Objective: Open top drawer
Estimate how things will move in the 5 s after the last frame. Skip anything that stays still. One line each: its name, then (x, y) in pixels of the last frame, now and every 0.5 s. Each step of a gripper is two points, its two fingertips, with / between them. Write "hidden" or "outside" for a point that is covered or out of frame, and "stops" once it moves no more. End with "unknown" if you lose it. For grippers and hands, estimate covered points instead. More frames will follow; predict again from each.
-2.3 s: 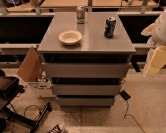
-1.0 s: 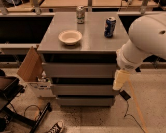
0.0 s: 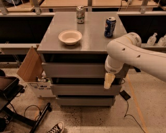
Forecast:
gray top drawer: (86, 66) (86, 66) (86, 66) (86, 70) (86, 73) stops
robot gripper with yellow fingers: (107, 88)/(108, 57) (104, 88)/(106, 59) (103, 84)/(104, 64) (108, 81)/(108, 72) (110, 83)/(109, 75) (112, 83)/(111, 76) (112, 83)/(111, 76) (113, 83)/(112, 77) (114, 84)/(113, 79) (114, 85)/(113, 80) (113, 82)/(112, 77)

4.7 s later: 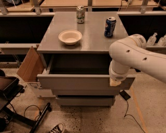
gray top drawer: (86, 72) (86, 72) (86, 72) (86, 72) (86, 72) (86, 73) (86, 73) (86, 76) (86, 78) (86, 79) (86, 81)
robot gripper with yellow fingers: (113, 85)/(112, 80) (113, 80)/(112, 75) (113, 84)/(113, 69) (112, 90)/(113, 64) (110, 93)/(112, 63) (109, 94)/(110, 72) (108, 91)/(108, 82) (109, 91)/(109, 84) (110, 95)/(109, 87) (110, 96)/(110, 89) (111, 98)/(110, 92)

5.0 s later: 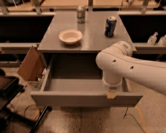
gray top drawer: (86, 81) (86, 81) (86, 81) (86, 81) (86, 81) (86, 81) (86, 81) (86, 81) (86, 81) (86, 82) (86, 86)
robot gripper with yellow fingers: (111, 98)/(110, 92) (111, 98)/(110, 92) (111, 98)/(110, 92) (113, 102)/(112, 84) (117, 102)/(115, 74) (120, 95)/(118, 71) (120, 84)/(119, 77) (114, 80)/(113, 75) (110, 83)/(110, 79) (109, 90)/(108, 87) (112, 98)/(111, 95)

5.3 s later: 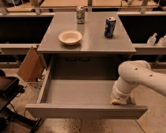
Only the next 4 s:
gray top drawer: (86, 88) (86, 92) (86, 97) stops
robot gripper with yellow fingers: (114, 104)/(113, 100) (118, 112)/(117, 108) (122, 120)/(121, 116) (132, 102)/(131, 98) (142, 84)/(141, 81) (157, 68)/(156, 65) outside outside outside

